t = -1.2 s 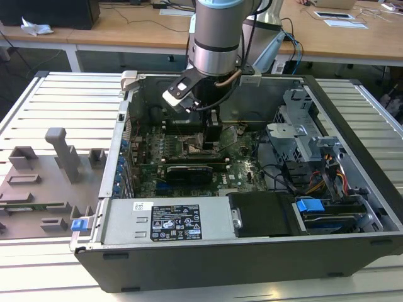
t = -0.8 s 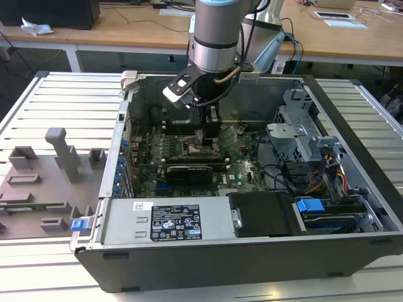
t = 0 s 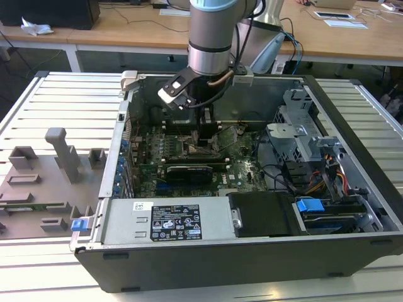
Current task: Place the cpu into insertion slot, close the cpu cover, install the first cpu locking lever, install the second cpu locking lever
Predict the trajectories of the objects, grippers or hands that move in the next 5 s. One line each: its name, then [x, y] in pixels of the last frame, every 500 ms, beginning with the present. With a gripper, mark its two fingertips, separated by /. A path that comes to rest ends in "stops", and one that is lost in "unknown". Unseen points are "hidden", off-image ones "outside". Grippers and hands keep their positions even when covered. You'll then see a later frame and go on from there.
gripper: [202, 145]/[200, 133] [201, 146]/[200, 133] [200, 148]/[198, 135] [199, 151]/[197, 139] [198, 153]/[197, 140] [198, 154]/[197, 141] [198, 154]/[197, 141] [198, 155]/[197, 140] [198, 152]/[197, 137] [198, 146]/[198, 137] [199, 135]/[199, 135]

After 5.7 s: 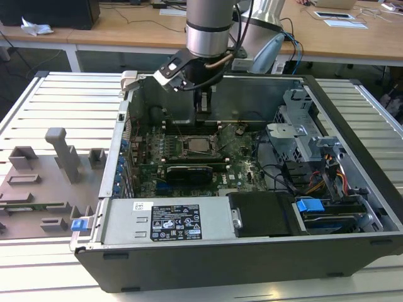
gripper: [199, 128]/[199, 127] [200, 123]/[200, 123] [200, 118]/[200, 118] [201, 113]/[201, 113] [201, 109]/[201, 108] [201, 107]/[201, 107] [201, 107]/[201, 107] [203, 107]/[203, 107] [211, 107]/[211, 107] [220, 107]/[220, 107] [226, 107]/[226, 107]

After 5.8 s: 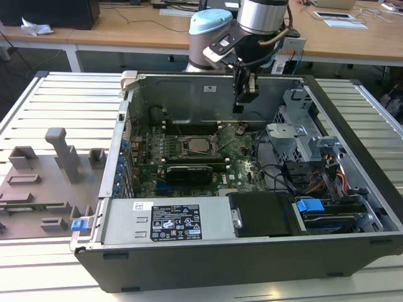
metal CPU socket cover: [225, 138] [225, 138] [225, 138] [225, 138] [225, 137] [223, 137] [220, 136] [218, 135] [217, 135] [215, 135] [213, 135]
gripper: [236, 113]/[236, 113] [239, 118]/[239, 118] [240, 123]/[240, 123] [241, 127]/[241, 127] [240, 132]/[240, 131] [235, 132]/[235, 132] [231, 132]/[231, 132] [226, 132]/[226, 132] [225, 132]/[225, 132] [223, 133]/[223, 132] [220, 133]/[220, 132]

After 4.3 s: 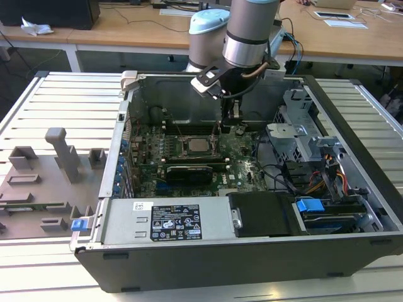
metal CPU socket cover: [216, 135] [214, 135] [210, 137] [203, 142] [199, 145] stops
gripper: [224, 132]/[224, 132] [221, 133]/[221, 132] [219, 133]/[219, 132] [217, 133]/[217, 132] [213, 133]/[213, 133] [209, 133]/[209, 133] [202, 135]/[202, 135] [195, 138]/[195, 138] [192, 139]/[192, 138] [188, 143]/[188, 142] [186, 145]/[186, 145]

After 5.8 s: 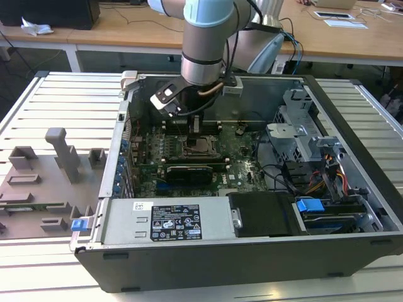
gripper: [192, 144]/[192, 144] [199, 142]/[199, 142] [200, 133]/[200, 133] [200, 124]/[200, 124] [201, 117]/[201, 117] stops

